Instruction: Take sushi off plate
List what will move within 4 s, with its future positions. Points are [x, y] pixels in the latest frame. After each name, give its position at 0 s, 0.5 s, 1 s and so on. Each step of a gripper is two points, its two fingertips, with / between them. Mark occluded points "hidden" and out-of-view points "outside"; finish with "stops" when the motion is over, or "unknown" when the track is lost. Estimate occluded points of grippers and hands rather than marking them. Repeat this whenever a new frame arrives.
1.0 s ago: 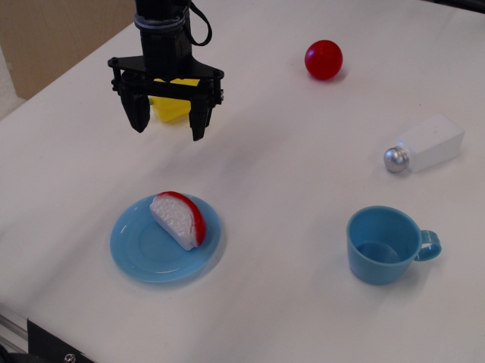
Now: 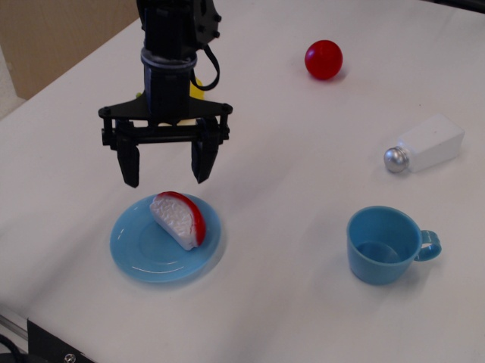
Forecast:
red and white toy sushi: [178, 220] [174, 221] [171, 223] [169, 223] [162, 225] [184, 171] [243, 125] [285, 114] [311, 108]
black robot gripper: [133, 186]/[201, 182] [138, 228]/[201, 211] [142, 237]/[202, 211] [141, 247]/[197, 220] [142, 245]/[185, 225] [164, 190]/[205, 173] [226, 141]/[262, 129] [269, 129]/[305, 118] [293, 127]/[333, 116]

